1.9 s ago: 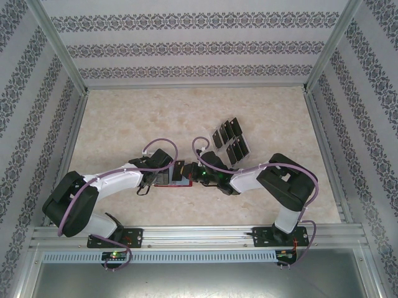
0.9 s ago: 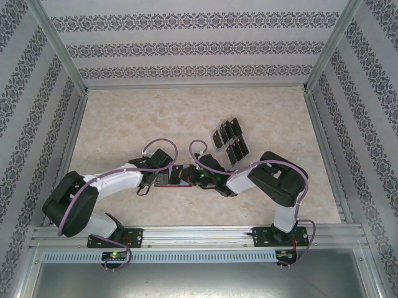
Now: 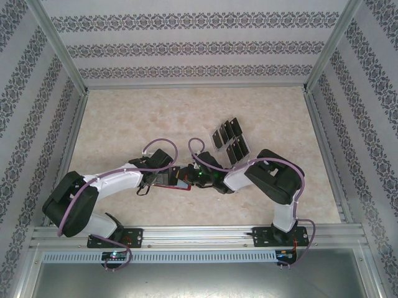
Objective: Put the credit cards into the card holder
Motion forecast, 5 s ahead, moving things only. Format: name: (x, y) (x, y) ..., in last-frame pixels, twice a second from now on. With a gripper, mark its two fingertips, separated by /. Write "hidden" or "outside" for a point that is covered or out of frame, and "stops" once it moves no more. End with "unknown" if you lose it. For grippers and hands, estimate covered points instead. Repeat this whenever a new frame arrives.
robot's left gripper: (140, 176)/(162, 176) (140, 176)/(161, 176) (140, 175)/(162, 175) (149, 169)/(170, 169) (156, 173)/(177, 174) (152, 174)/(174, 175) (151, 171)/(172, 173) (152, 176)/(173, 178) (150, 177)/(171, 179) (150, 176)/(171, 178) (149, 172)/(171, 171)
robot's right gripper: (177, 176)/(177, 176) (172, 176)/(176, 178) (177, 176)/(183, 179) (185, 182)/(185, 182) (185, 182)/(186, 182) (185, 182)/(186, 182) (185, 182)/(186, 182) (185, 182)/(186, 182) (186, 181)/(186, 181) (186, 180)/(186, 180) (189, 170)/(190, 170)

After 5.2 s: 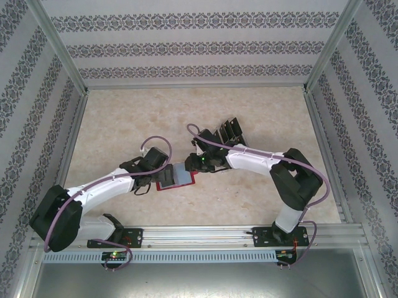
robot's left gripper: (146, 173)/(168, 171) (138, 180)/(159, 178) (139, 179)/(160, 176) (139, 179)/(160, 176) (139, 179)/(161, 176) (139, 179)/(161, 176) (139, 179)/(161, 176) (139, 179)/(161, 176) (139, 179)/(161, 176) (141, 174)/(162, 172) (148, 186)/(169, 189)
robot's right gripper: (187, 168)/(192, 169) (183, 170)/(191, 169) (182, 165)/(190, 163) (183, 167)/(191, 165) (182, 167)/(190, 165) (182, 165)/(190, 163) (181, 167)/(189, 164) (181, 170)/(187, 168) (176, 172)/(183, 170) stops

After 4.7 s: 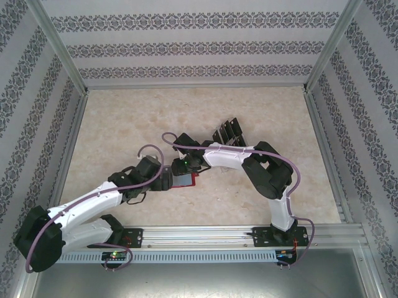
robot's left gripper: (147, 179)/(168, 179) (150, 187)/(171, 190) (151, 185)/(172, 189) (148, 182)/(170, 184) (147, 182)/(168, 183) (147, 181)/(168, 182) (148, 181)/(169, 183) (151, 185)/(171, 188) (153, 186)/(174, 189) (151, 182)/(172, 185) (149, 179)/(170, 181)
robot's right gripper: (176, 172)/(182, 170) (176, 172)/(182, 170) (175, 172)/(182, 170) (174, 172)/(182, 170) (173, 158)/(185, 158) (177, 168)/(188, 168) (173, 170)/(184, 170) (171, 169)/(182, 170) (170, 170)/(180, 170) (170, 170)/(180, 170) (164, 163)/(175, 163)

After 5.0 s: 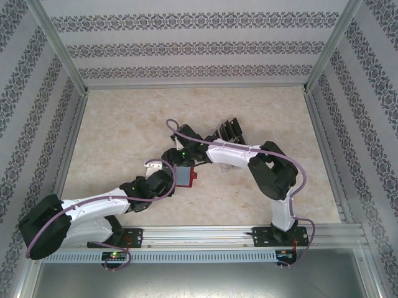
robot's left gripper: (149, 179)/(170, 181) (149, 178)/(170, 180) (150, 178)/(171, 180) (149, 182)/(171, 184) (153, 185)/(173, 190) (152, 184)/(173, 189) (149, 178)/(171, 181) (149, 177)/(171, 179) (140, 175)/(163, 173) (133, 177)/(156, 174) (138, 171)/(160, 168)
robot's right gripper: (164, 163)/(175, 163) (172, 163)/(183, 163) (174, 166)/(185, 166) (168, 169)/(178, 169) (168, 169)/(178, 169) (168, 169)/(178, 169) (168, 169)/(178, 169) (169, 152)/(181, 153) (180, 162)/(193, 162) (184, 168)/(196, 167) (188, 171)/(198, 170)

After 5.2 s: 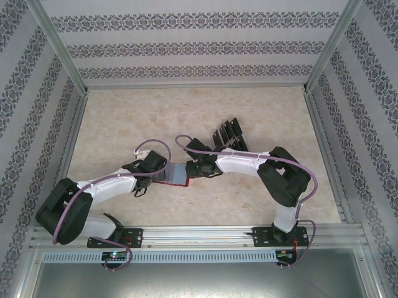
red card holder: (171, 173) (175, 174) (179, 174) stops
black credit card: hidden hidden (231, 155) (231, 155) (231, 155) (231, 154) (227, 150) (223, 147) (204, 155) (185, 163) (182, 166)
robot's left gripper: (136, 173)/(158, 170) (137, 173)/(159, 170) (144, 173)/(165, 169) (150, 178)/(171, 176) (146, 178)/(167, 177) (145, 178)/(167, 176) (145, 178)/(167, 176) (143, 179)/(164, 177) (139, 179)/(161, 177) (138, 178)/(160, 177) (140, 174)/(162, 172)
robot's right gripper: (190, 173)/(197, 172) (197, 170)/(198, 170) (198, 162)/(206, 158) (218, 152)/(226, 149) (228, 155)/(235, 151) (230, 156)/(235, 154) (233, 154)/(233, 154) (228, 148)/(228, 148) (202, 153)/(202, 153) (186, 167)/(186, 167) (186, 167)/(186, 167)

